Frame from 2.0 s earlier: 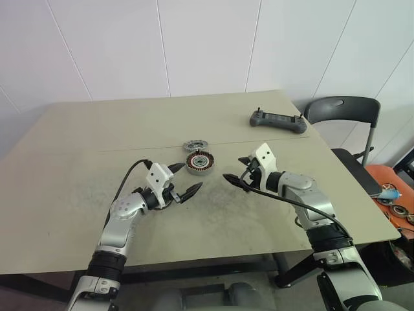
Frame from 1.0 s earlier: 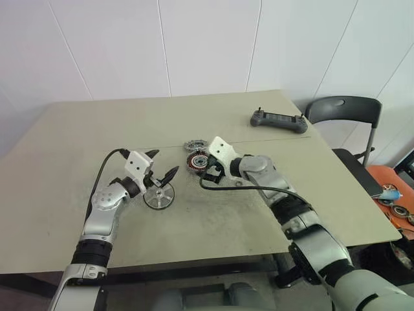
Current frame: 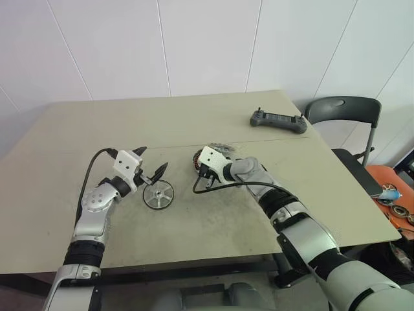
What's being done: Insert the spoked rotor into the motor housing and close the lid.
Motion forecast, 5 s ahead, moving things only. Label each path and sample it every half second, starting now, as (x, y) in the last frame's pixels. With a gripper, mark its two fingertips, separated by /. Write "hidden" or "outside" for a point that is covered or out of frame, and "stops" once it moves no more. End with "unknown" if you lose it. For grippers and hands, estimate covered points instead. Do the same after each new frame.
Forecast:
round motor housing with copper coils: (207, 161) (204, 173) (205, 182) (207, 192) (208, 199) stops
round gray motor lid: (221, 148) (213, 156) (215, 163) (217, 170) (219, 176) stops
right gripper: (202, 157)/(198, 167) (204, 170)/(197, 183) (219, 170)/(213, 182) (234, 171)/(229, 180) (246, 174)/(241, 181) (235, 180)/(228, 190) (238, 178)/(231, 190) (240, 177)/(232, 188) (242, 174)/(234, 183) (235, 175)/(233, 178) (241, 151)/(239, 154)

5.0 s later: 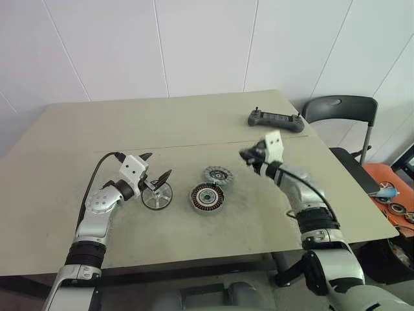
left gripper: (153, 153)/(171, 170) (151, 154)/(171, 170) (151, 154)/(171, 170) (152, 154)/(171, 170) (161, 160)/(179, 177) (170, 166)/(187, 184) (184, 181)/(198, 202) (188, 185)/(201, 207) (188, 186)/(202, 207) stops
right gripper: (241, 151)/(239, 154) (201, 185)/(199, 193) (204, 189)/(202, 193) (206, 194)/(204, 198) (206, 194)/(204, 198) (206, 194)/(204, 198) (206, 194)/(205, 198) (208, 194)/(206, 198) stops

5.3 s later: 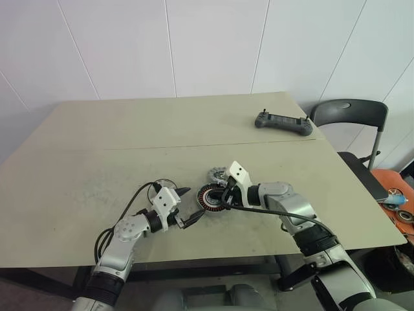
silver spoked rotor: (163, 194) (163, 194) (163, 194) (161, 194) (158, 194) (158, 194) (160, 195) (170, 194) (181, 180) (199, 176) (207, 176)
left gripper: (191, 188)/(205, 210) (190, 188)/(205, 209) (190, 189)/(205, 209) (194, 188)/(210, 208) (147, 164)/(164, 167) (139, 170)/(144, 170) (153, 183)/(155, 184) (166, 191)/(165, 194) (175, 175)/(174, 179) (192, 170)/(190, 175) (199, 169)/(197, 175)
right gripper: (210, 192)/(208, 195) (211, 195)/(210, 198) (203, 187)/(201, 189) (211, 188)/(209, 190) (200, 186)/(199, 189) (201, 184)/(200, 186) (204, 183)/(202, 185) (205, 183)/(204, 185) (219, 184)/(219, 187) (229, 187)/(229, 189) (233, 188)/(232, 190)

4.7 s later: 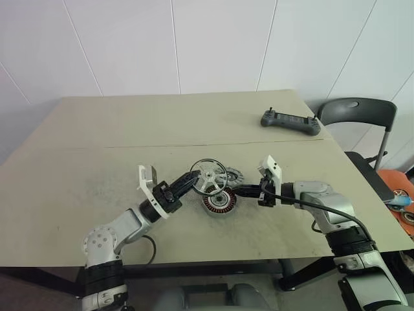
round gray motor lid: (228, 176) (228, 176) (230, 176) (230, 176) (230, 176) (230, 176) (230, 176) (230, 176) (231, 178) (233, 181) (235, 188)
silver spoked rotor: (208, 177) (206, 175) (213, 181) (216, 181) (221, 186) (224, 189) (223, 189) (224, 190) (221, 192) (217, 194) (210, 197)
left gripper: (201, 170)/(199, 176) (199, 168)/(197, 174) (206, 174)/(204, 180) (208, 174)/(206, 180) (214, 179)/(211, 184) (217, 181)/(214, 187) (216, 180)/(213, 186) (218, 183)/(215, 189) (217, 184)/(217, 188) (215, 186)/(219, 188) (210, 185)/(219, 189)
right gripper: (232, 188)/(232, 190) (233, 187)/(232, 190) (238, 185)/(238, 187) (241, 191)/(241, 194) (246, 191)/(245, 194) (248, 189)/(247, 191) (248, 189)/(248, 191) (248, 189)/(248, 191) (247, 188)/(246, 191) (244, 188)/(244, 190) (242, 188)/(241, 190)

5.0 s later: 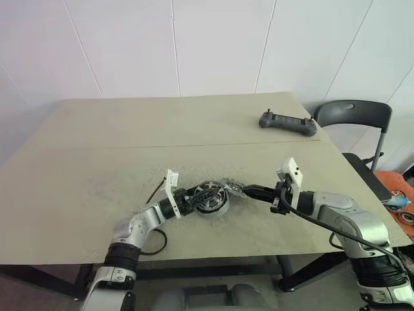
round motor housing with copper coils: (212, 200) (204, 197) (206, 200) stops
round gray motor lid: (235, 188) (232, 191) (237, 194) stops
silver spoked rotor: (210, 197) (202, 194) (205, 198) stops
left gripper: (210, 185)/(219, 189) (201, 180)/(213, 187) (200, 167)/(214, 183) (204, 166)/(219, 186) (207, 172)/(219, 190) (197, 161)/(205, 170) (205, 185)/(209, 188) (210, 190)/(212, 193) (208, 184)/(210, 186) (207, 186)/(210, 188) (206, 189)/(209, 191)
right gripper: (242, 188)/(241, 190) (240, 188)/(239, 190) (239, 189)/(238, 191) (237, 188)/(237, 191) (237, 188)/(236, 190) (236, 188)/(236, 190) (237, 186)/(236, 188) (236, 186)/(235, 188) (231, 188)/(231, 190) (228, 196)/(228, 199) (228, 209)/(228, 211)

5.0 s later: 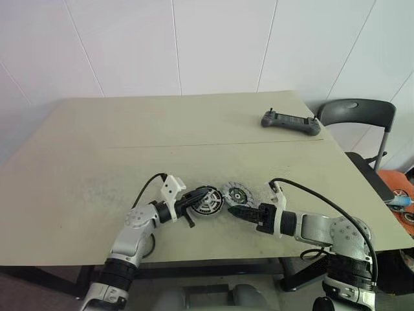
round motor housing with copper coils: (208, 202) (209, 202) (207, 202) (206, 203) (208, 199) (228, 188) (218, 207) (218, 207) (217, 205) (216, 205) (213, 205)
round gray motor lid: (238, 196) (238, 192) (235, 181) (225, 183) (222, 178) (230, 178) (211, 180) (208, 189) (207, 189) (206, 189) (202, 190)
silver spoked rotor: (208, 200) (209, 200) (207, 200) (206, 202) (208, 197) (230, 185) (218, 205) (218, 205) (217, 203) (216, 203) (213, 203)
left gripper: (206, 189)/(209, 191) (207, 190)/(210, 192) (205, 188)/(208, 190) (204, 188)/(207, 190) (206, 186)/(210, 188) (169, 155)/(171, 157) (169, 162)/(172, 163) stops
right gripper: (228, 209)/(228, 211) (230, 194)/(234, 198) (240, 181)/(242, 185) (227, 179)/(230, 183) (215, 174)/(217, 179) (219, 171)/(221, 176) (239, 169)/(231, 180) (234, 166)/(224, 175) (218, 168)/(203, 182) (214, 176)/(197, 191) (208, 181)/(194, 195)

